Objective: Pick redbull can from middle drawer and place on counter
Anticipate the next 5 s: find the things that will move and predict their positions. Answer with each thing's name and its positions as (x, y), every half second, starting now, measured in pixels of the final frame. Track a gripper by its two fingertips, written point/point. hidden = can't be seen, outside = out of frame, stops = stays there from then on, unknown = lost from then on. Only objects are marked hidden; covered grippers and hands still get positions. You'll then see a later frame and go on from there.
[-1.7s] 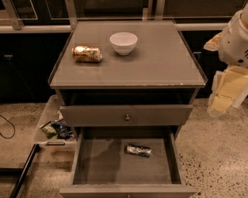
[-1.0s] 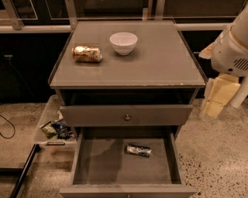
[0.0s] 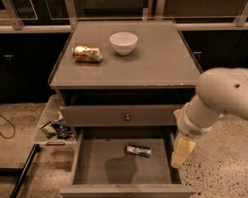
robot gripper: (174, 113)/(175, 166) (172, 118)/(173, 170) (169, 123)/(171, 173) (166, 127)/(168, 176) (164, 129)/(164, 177) (161, 130)/(160, 176) (160, 130)/(157, 174) (158, 130)/(153, 171) (153, 130)/(147, 167) (149, 132)/(143, 167) (147, 134)/(141, 168)

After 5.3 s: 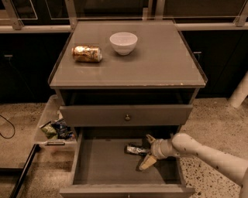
silver redbull can: (139, 150) (139, 150) (138, 151) (139, 151) (140, 151) (142, 151) (144, 147) (149, 130) (154, 114) (153, 109) (154, 88)
robot gripper: (146, 135)/(140, 169) (143, 141)/(139, 161) (141, 145)/(139, 156) (141, 146)/(139, 156) (143, 146)/(140, 157) (144, 145)/(142, 157) (146, 140)/(145, 153) (152, 124)/(151, 137) (157, 107)/(156, 121) (157, 102)/(156, 117) (158, 80)/(157, 96)

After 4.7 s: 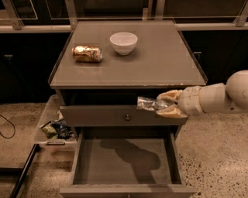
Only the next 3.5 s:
silver redbull can: (154, 105) (154, 80) (153, 64) (152, 52) (153, 50) (155, 53) (158, 58) (157, 58)
robot gripper: (157, 97)/(156, 113) (158, 72)/(158, 87) (158, 56)/(157, 71) (158, 45)/(156, 59) (159, 44)/(156, 56) (161, 48)/(157, 59) (164, 53)/(160, 63) (163, 53)/(159, 63)

